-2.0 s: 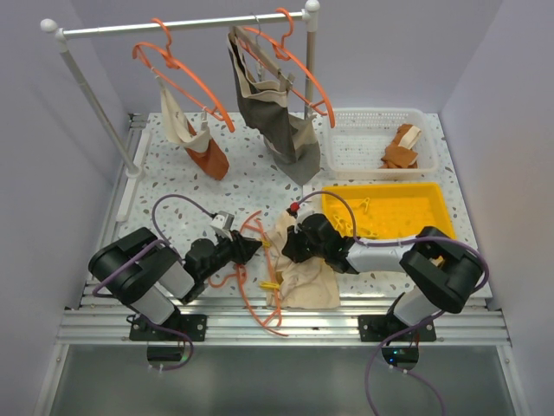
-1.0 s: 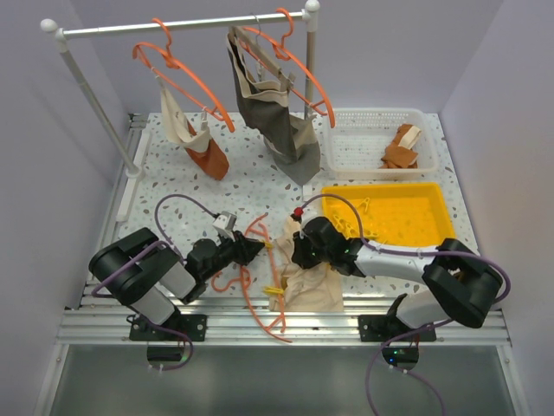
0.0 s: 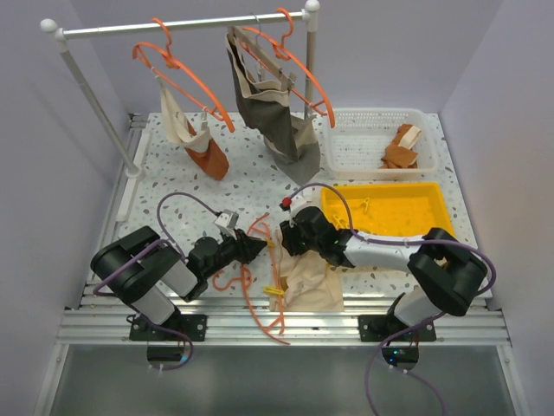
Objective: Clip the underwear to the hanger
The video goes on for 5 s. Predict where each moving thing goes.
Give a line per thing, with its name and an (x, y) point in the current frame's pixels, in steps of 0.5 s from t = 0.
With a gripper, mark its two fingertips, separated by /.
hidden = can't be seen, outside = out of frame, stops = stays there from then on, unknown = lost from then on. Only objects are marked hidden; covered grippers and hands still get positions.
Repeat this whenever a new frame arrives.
robot's right gripper: (283, 244)/(290, 239) (286, 244)/(286, 244) (288, 250)/(288, 250) (288, 259)/(288, 259) (285, 259)/(285, 259) (285, 259)/(285, 259) (285, 259)/(285, 259) (286, 260)/(286, 260) (286, 260)/(286, 260) (283, 262)/(288, 258) (284, 259)/(291, 253)

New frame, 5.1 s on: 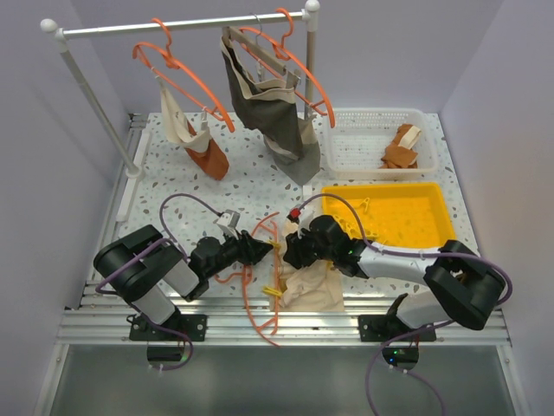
beige underwear: (309, 268) (309, 268) (309, 268) (309, 268) (308, 268) (307, 268) (305, 266) (302, 260) stops
yellow clothespin: (274, 245) (274, 245) (274, 245) (272, 245) (268, 245) (265, 245) (260, 244) stops
robot's left gripper: (264, 241)/(272, 244) (263, 241)/(271, 244) (267, 239)/(276, 242) (269, 240)/(276, 242) (262, 242)/(268, 244) (255, 236)/(263, 238) (251, 229)/(260, 231) (207, 195)/(218, 196) (201, 204)/(214, 202) stops
robot's right gripper: (284, 258)/(292, 252) (285, 255)/(293, 249) (286, 256)/(294, 250) (286, 256)/(294, 249) (286, 256)/(294, 249) (287, 255)/(295, 248) (263, 286)/(269, 275) (252, 311)/(256, 299) (240, 319)/(246, 307) (237, 320)/(244, 310) (244, 317)/(252, 308)

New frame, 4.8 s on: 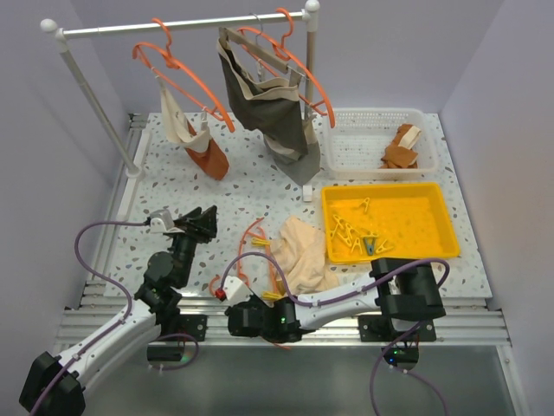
orange plastic hanger: (257, 283) (257, 283) (240, 278) (244, 271) (259, 252) (258, 228) (250, 212) (242, 201) (236, 201) (225, 192) (214, 183)
beige underwear: (301, 257) (301, 257) (289, 255) (291, 254) (293, 259) (283, 251) (267, 241) (260, 235) (256, 236) (244, 232) (231, 227)
yellow clothespin: (261, 242) (261, 242) (233, 245) (238, 239) (255, 223) (245, 197) (237, 179) (228, 168) (223, 170) (221, 180) (220, 192)
yellow clothespin: (273, 296) (273, 296) (259, 293) hidden hidden (278, 228) (270, 214) (262, 207) (256, 208) (247, 213) (238, 219)
robot's left gripper: (200, 207)/(213, 206) (199, 208)/(213, 206) (190, 213)/(205, 210) (171, 208)/(187, 203) (170, 207)/(186, 202) (179, 206)/(194, 203) (208, 204)/(220, 207) (224, 206)/(232, 211) (231, 204)/(236, 210) (236, 206)/(237, 208) (237, 206)/(237, 206)
robot's right gripper: (242, 318)/(250, 309) (247, 316)/(250, 312) (242, 318)/(243, 316) (245, 300)/(247, 298) (265, 267)/(267, 265) (264, 238)/(265, 237) (255, 223)/(257, 222) (249, 215)/(251, 214) (243, 216)/(245, 215) (239, 220)/(240, 219) (236, 233)/(248, 221)

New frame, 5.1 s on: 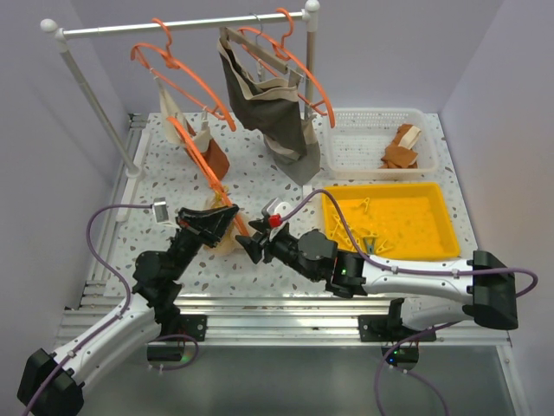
orange plastic hanger: (210, 180) (207, 177) (205, 177) (205, 178) (231, 160) (241, 162) (257, 158) (235, 163) (218, 174) (234, 188) (236, 192)
beige underwear: (227, 226) (226, 238) (226, 240) (231, 240) (250, 226) (261, 234) (271, 232) (260, 233) (245, 246) (263, 254) (267, 257)
yellow clothespin: (220, 195) (224, 207) (225, 211) (228, 214) (247, 199) hidden (277, 205) (260, 206) (246, 212) hidden hidden
yellow clothespin: (235, 221) (233, 222) (232, 222) (233, 221) (251, 204) hidden (281, 208) (264, 209) (251, 216) hidden hidden
orange hanger with white clips: (183, 80) (183, 80) (183, 80) (183, 80) (183, 80) (182, 79) (196, 80) (197, 80) (192, 82) stops
rust and cream underwear: (194, 139) (194, 139) (194, 139) (194, 139) (194, 139) (191, 139) (205, 142) (208, 130) (196, 130) stops
robot's left gripper: (236, 205)/(237, 205) (235, 204)/(235, 205) (233, 204)/(233, 204) (229, 204)/(230, 205) (230, 204)/(238, 207) (221, 200)/(231, 203) (215, 199)/(226, 201) (213, 199)/(224, 201) (186, 198)/(199, 198) (196, 199)/(210, 200) (225, 199)/(237, 207)
robot's right gripper: (236, 236)/(248, 223) (236, 240)/(248, 226) (237, 242)/(245, 233) (244, 239)/(247, 236) (261, 221)/(265, 218) (276, 228)/(280, 225) (297, 228)/(301, 225) (270, 228)/(273, 225) (264, 236)/(267, 233) (287, 243)/(291, 240) (281, 246)/(284, 243)

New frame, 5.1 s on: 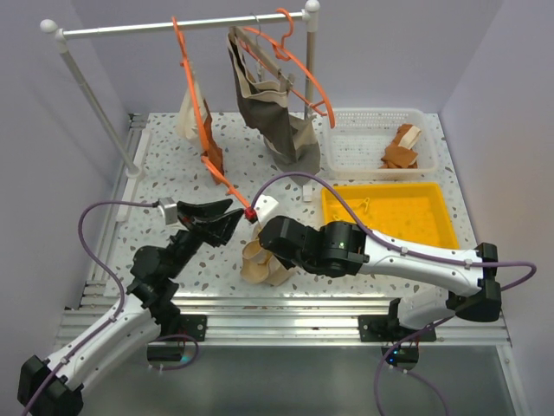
orange plastic hanger: (235, 192) (234, 194) (235, 195) (235, 196) (235, 199) (239, 199) (241, 201) (246, 198) (261, 177) (254, 136) (243, 109)
beige underwear: (267, 257) (267, 258) (267, 258) (266, 258) (266, 258) (265, 255) (263, 248) (261, 242) (270, 213) (264, 187) (255, 166)
yellow clothespin: hidden hidden hidden hidden hidden (240, 204) (233, 196) (229, 185) (248, 164) (247, 130) (238, 107)
yellow clothespin: hidden hidden (261, 233) (261, 235) (261, 237) (266, 238) (271, 239) (278, 235) (285, 218) (273, 179) (259, 150)
robot's left gripper: (232, 200)/(242, 208) (243, 207)/(254, 216) (247, 209)/(264, 223) (245, 205)/(265, 219) (238, 203)/(261, 214) (226, 200)/(252, 208) (211, 193)/(240, 196) (204, 188)/(232, 189) (201, 179)/(230, 183) (183, 186)/(213, 184) (179, 188)/(209, 185)
robot's right gripper: (279, 246)/(282, 243) (277, 248)/(280, 245) (278, 248)/(282, 245) (278, 249)/(281, 246) (279, 250)/(282, 247) (282, 250)/(285, 246) (286, 252)/(289, 248) (292, 251)/(295, 247) (301, 237)/(305, 234) (285, 198)/(289, 196) (262, 155)/(266, 153)

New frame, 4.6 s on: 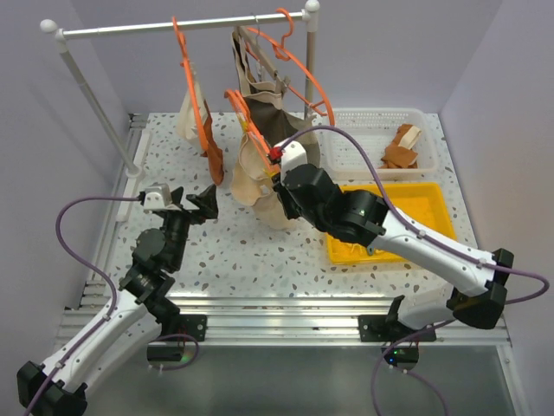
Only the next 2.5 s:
orange plastic hanger: (252, 130) (242, 106) (232, 81) (230, 70) (236, 75) (236, 76)
beige underwear: (262, 184) (253, 163) (245, 143) (242, 132) stops
yellow clothespin: (246, 125) (237, 104) (228, 84) (225, 73) stops
yellow clothespin: (271, 172) (257, 147) (244, 121) (239, 107) stops
robot's left gripper: (182, 187)/(213, 184) (179, 188)/(209, 185) (180, 189)/(211, 185) (180, 189)/(211, 185) (177, 193)/(208, 189) (167, 201)/(198, 193)
robot's right gripper: (281, 193)/(285, 191) (260, 149)/(264, 147) (251, 119)/(255, 117) (247, 131)/(251, 130) (247, 159)/(276, 138) (327, 215)/(357, 201)

